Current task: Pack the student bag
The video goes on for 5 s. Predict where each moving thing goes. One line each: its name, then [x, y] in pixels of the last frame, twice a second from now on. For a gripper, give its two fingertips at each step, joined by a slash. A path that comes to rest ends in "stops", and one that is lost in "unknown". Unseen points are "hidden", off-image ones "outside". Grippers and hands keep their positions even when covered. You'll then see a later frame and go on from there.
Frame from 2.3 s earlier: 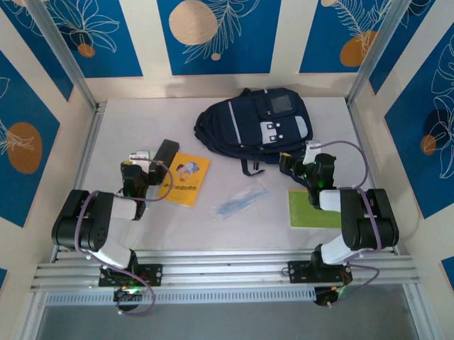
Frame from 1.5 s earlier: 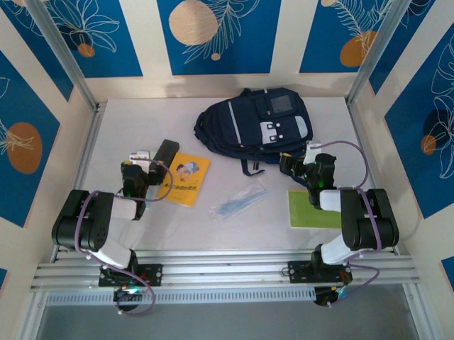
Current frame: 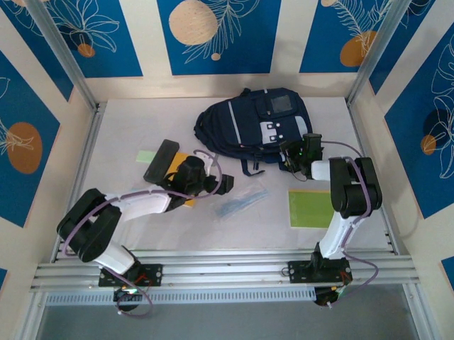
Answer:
navy backpack: [255, 126] [251, 123] [243, 127] [243, 128] [243, 128] [246, 129] [253, 130] [256, 132] [256, 132] [255, 130] [256, 127]
robot's left gripper: [211, 173]/[232, 179] [225, 168]/[242, 176] [241, 164]/[250, 170] [249, 159]/[253, 162] [248, 160]/[248, 160] [239, 163]/[239, 164] [226, 167]/[226, 167] [239, 156]/[239, 156] [226, 167]/[226, 167] [220, 171]/[221, 171] [219, 162]/[231, 168]
robot's right gripper: [282, 147]/[286, 157] [281, 140]/[282, 141] [277, 140]/[277, 141] [275, 141]/[275, 142] [276, 140]/[276, 141] [280, 143]/[280, 144] [289, 142]/[290, 143] [282, 142]/[288, 159] [255, 163]/[261, 179] [258, 158]/[260, 166] [261, 149]/[262, 151]

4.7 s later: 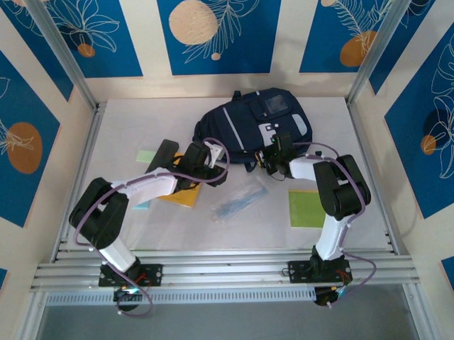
navy backpack: [255, 127] [257, 127] [258, 127] [258, 126] [258, 125] [258, 124] [258, 125] [258, 125] [261, 126] [265, 125] [277, 129]
robot's left gripper: [218, 170]/[225, 173] [224, 152]/[236, 158] [229, 156]/[240, 161] [222, 158]/[235, 164] [225, 151]/[237, 156] [231, 154]/[238, 155] [232, 155]/[236, 155] [229, 156]/[230, 156] [221, 156]/[221, 157] [221, 157]/[221, 157] [254, 150]/[254, 150]
robot's right gripper: [258, 156]/[259, 157] [262, 142]/[263, 145] [262, 144]/[263, 146] [261, 142]/[262, 145] [261, 141]/[262, 143] [260, 141]/[261, 143] [260, 141]/[261, 143] [263, 143]/[264, 145] [267, 143]/[268, 146] [279, 137]/[280, 140] [270, 145]/[278, 164]

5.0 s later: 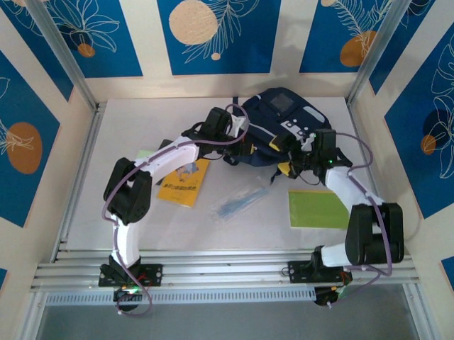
navy backpack: [277, 129] [278, 129] [278, 130] [258, 136] [256, 134] [260, 138] [259, 136] [258, 135] [256, 135] [256, 135] [251, 132]
robot's left gripper: [254, 150]/[254, 150] [253, 161]/[253, 161] [236, 153]/[236, 153] [214, 148]/[214, 148] [219, 167]/[226, 168] [221, 159]/[232, 162] [229, 156]/[239, 160] [229, 161]/[239, 165] [229, 166]/[235, 168] [233, 165]/[233, 165] [233, 163]/[233, 163]
robot's right gripper: [271, 144]/[279, 164] [263, 149]/[266, 168] [264, 156]/[265, 157] [266, 155]/[268, 156] [271, 153]/[272, 154] [277, 153]/[290, 167] [262, 164]/[270, 180] [262, 161]/[269, 178] [262, 161]/[270, 177] [262, 161]/[270, 177] [259, 163]/[264, 174]

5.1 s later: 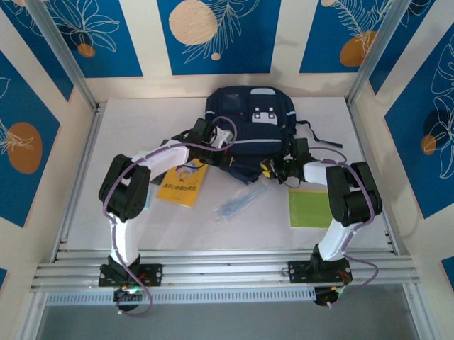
robot's left gripper: [232, 162]/[232, 162] [224, 161]/[224, 161] [224, 161]/[224, 161] [218, 152]/[218, 152] [214, 154]/[214, 154] [210, 149]/[210, 149] [230, 151]/[230, 151] [234, 159]/[234, 159] [230, 163]/[231, 163] [224, 158]/[232, 162] [227, 168]/[234, 174]
robot's right gripper: [261, 166]/[262, 169] [263, 167]/[264, 168] [267, 167]/[267, 168] [265, 164]/[266, 165] [263, 162]/[264, 163] [270, 156]/[276, 164] [262, 152]/[268, 164] [255, 159]/[260, 172] [260, 166]/[260, 167] stops

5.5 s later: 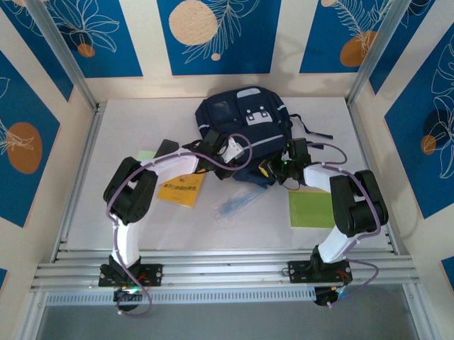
robot's left gripper: [230, 167]/[233, 171] [231, 166]/[231, 166] [230, 164]/[230, 164] [223, 162]/[227, 164] [227, 164]/[234, 168] [230, 154]/[241, 157] [234, 161]/[244, 160] [234, 167]/[244, 167] [240, 165]/[248, 163] [242, 166]/[243, 166] [244, 165]/[245, 165]
robot's right gripper: [261, 167]/[261, 168] [262, 165]/[263, 166] [263, 163]/[263, 164] [266, 165]/[267, 165] [268, 165]/[268, 165] stops

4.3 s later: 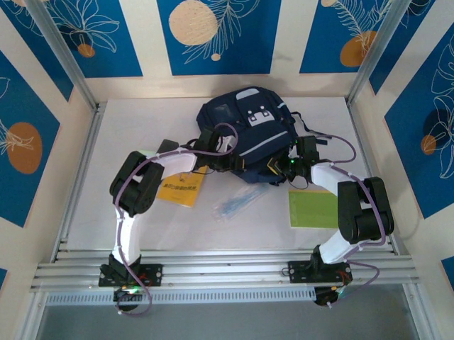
robot's left gripper: [240, 168]/[245, 167] [244, 165]/[244, 165] [246, 171]/[248, 170] [243, 170]/[243, 170] [235, 167]/[235, 167] [214, 166]/[214, 166] [200, 151]/[201, 151] [191, 136]/[204, 135] [169, 159]/[189, 157] [164, 185]/[180, 182] [167, 183]/[181, 179]
robot's right gripper: [269, 165]/[269, 166] [270, 166]/[270, 166] [270, 166]/[270, 166] [270, 166]/[271, 166] [267, 166]/[268, 167] [274, 166]/[274, 167] [275, 165]/[275, 166] [259, 160]/[263, 164] [225, 163]/[235, 168] [203, 180]/[210, 183] [195, 174]/[199, 177]

